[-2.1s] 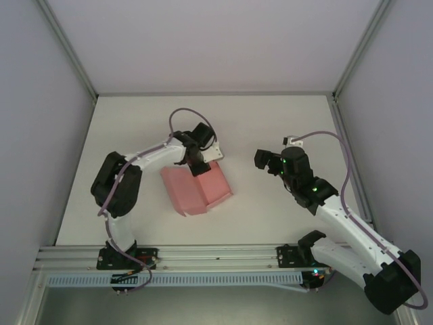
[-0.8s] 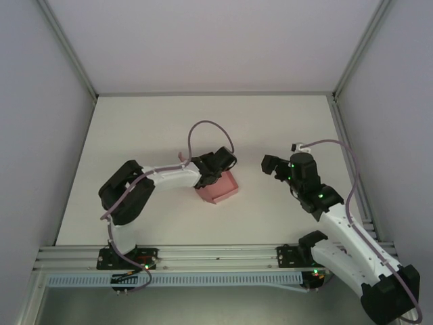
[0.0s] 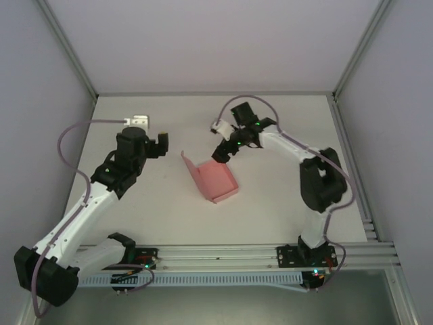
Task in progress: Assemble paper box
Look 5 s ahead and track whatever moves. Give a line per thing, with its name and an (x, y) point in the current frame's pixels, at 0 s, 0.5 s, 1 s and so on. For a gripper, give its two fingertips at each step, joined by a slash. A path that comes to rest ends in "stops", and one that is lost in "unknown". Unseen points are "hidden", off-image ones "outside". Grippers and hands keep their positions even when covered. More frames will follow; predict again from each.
pink paper box: (212, 179) (212, 181) (212, 164) (209, 154) (207, 155) (207, 154) (207, 154) (207, 154) (209, 152) (214, 152) (208, 148)
robot's left gripper: (132, 133)/(160, 133) (130, 147)/(157, 144) (129, 147)/(155, 142) (132, 147)/(157, 142) (144, 143)/(169, 142) (157, 134)/(178, 139) (175, 136)/(185, 141) (187, 139)/(190, 141) (189, 138)/(189, 138) (195, 139)/(195, 139) (191, 134)/(191, 134)
robot's right gripper: (213, 156)/(222, 139) (208, 168)/(209, 163) (223, 162)/(223, 162) (223, 171)/(227, 171) (219, 154)/(240, 154) (224, 133)/(245, 125) (221, 143)/(234, 134) (224, 143)/(230, 138) (227, 137)/(227, 137) (230, 137)/(230, 137) (226, 134)/(226, 134)

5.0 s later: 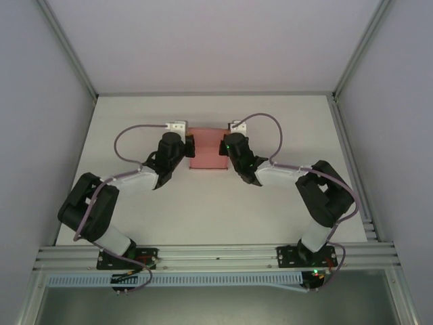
pink paper box: (208, 148) (209, 153) (210, 156) (209, 154) (207, 161) (207, 163) (207, 165) (206, 167) (205, 167) (206, 169) (205, 171)
robot's left gripper: (191, 134)/(191, 134) (195, 134)/(195, 134) (193, 146)/(193, 146) (195, 141)/(195, 141) (193, 156)/(198, 156) (184, 156)/(205, 159) (169, 156)/(192, 156) (160, 146)/(184, 141) (168, 155)/(190, 150) (173, 165)/(191, 161) (183, 167)/(192, 165)
robot's right gripper: (226, 135)/(226, 135) (228, 134)/(228, 134) (226, 141)/(226, 141) (228, 142)/(228, 142) (226, 147)/(226, 147) (220, 154)/(222, 153) (213, 159)/(226, 157) (215, 169)/(239, 162) (219, 136)/(244, 135) (214, 157)/(234, 155) (215, 161)/(234, 161)

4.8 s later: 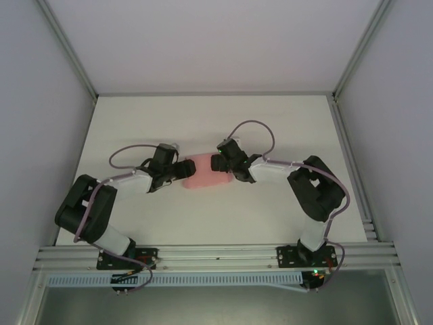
pink paper box: (206, 171) (203, 172) (200, 173) (198, 173) (202, 170) (208, 168) (219, 167) (221, 169) (221, 169) (221, 169) (221, 172)
robot's left gripper: (179, 169)/(193, 165) (184, 166)/(188, 165) (179, 169)/(180, 168) (179, 169)/(179, 169) (179, 169)/(180, 167) (185, 146)/(204, 155) (203, 161)/(218, 183) (206, 159)/(219, 182) (205, 158)/(217, 180) (206, 163)/(213, 176) (205, 167)/(209, 177)
robot's right gripper: (215, 161)/(234, 160) (217, 164)/(236, 164) (211, 160)/(226, 166) (208, 168)/(220, 174) (203, 165)/(209, 168) (217, 163)/(222, 168) (223, 162)/(228, 168) (224, 164)/(229, 171) (223, 163)/(227, 172) (222, 162)/(227, 173) (240, 153)/(250, 164)

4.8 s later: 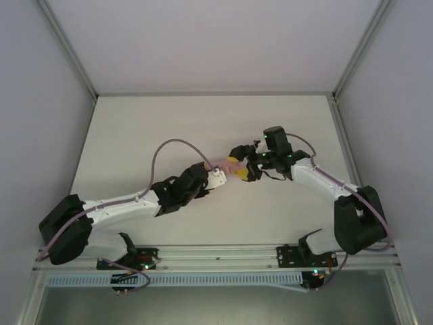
pink paper box: (222, 171) (220, 175) (218, 180) (218, 180) (219, 178) (220, 176) (219, 177) (220, 177) (218, 177) (220, 176) (221, 173)
robot's left gripper: (206, 166)/(211, 176) (208, 171)/(211, 183) (211, 173)/(212, 186) (211, 173)/(213, 186) (212, 173)/(213, 185) (211, 173)/(213, 184) (211, 173)/(213, 183) (213, 171)/(214, 182) (211, 170)/(213, 181) stops
robot's right gripper: (227, 159)/(234, 171) (247, 152)/(259, 153) (245, 160)/(257, 156) (234, 180)/(242, 172) (239, 171)/(239, 171) (237, 170)/(237, 170) (238, 169)/(238, 169) (240, 171)/(240, 171) (238, 170)/(238, 170) (240, 171)/(240, 171) (238, 166)/(238, 166)

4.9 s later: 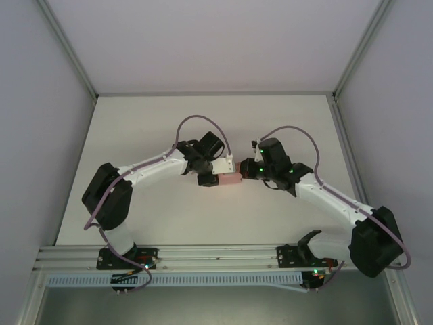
robot's left gripper: (213, 170)/(215, 179) (214, 168)/(216, 178) (214, 168)/(216, 178) (211, 157)/(217, 176) (196, 149)/(207, 162) (193, 150)/(200, 155) (192, 148)/(202, 156) (195, 155)/(199, 160) (199, 160)/(199, 160) stops

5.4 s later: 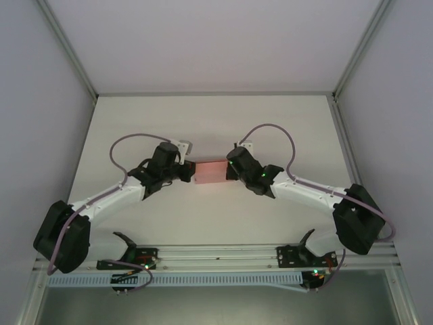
pink paper box: (214, 171) (215, 171) (216, 173) (217, 174) (217, 175) (217, 176) (218, 176) stops
robot's right gripper: (231, 165)/(232, 165) (234, 166)/(234, 166) (239, 168)/(239, 168) (238, 167)/(238, 167) (237, 169)/(237, 169) (238, 170)/(238, 170) (239, 170)/(239, 170) (242, 171)/(242, 171) (239, 173)/(241, 173) (233, 178)/(245, 177) (233, 171)/(248, 171)

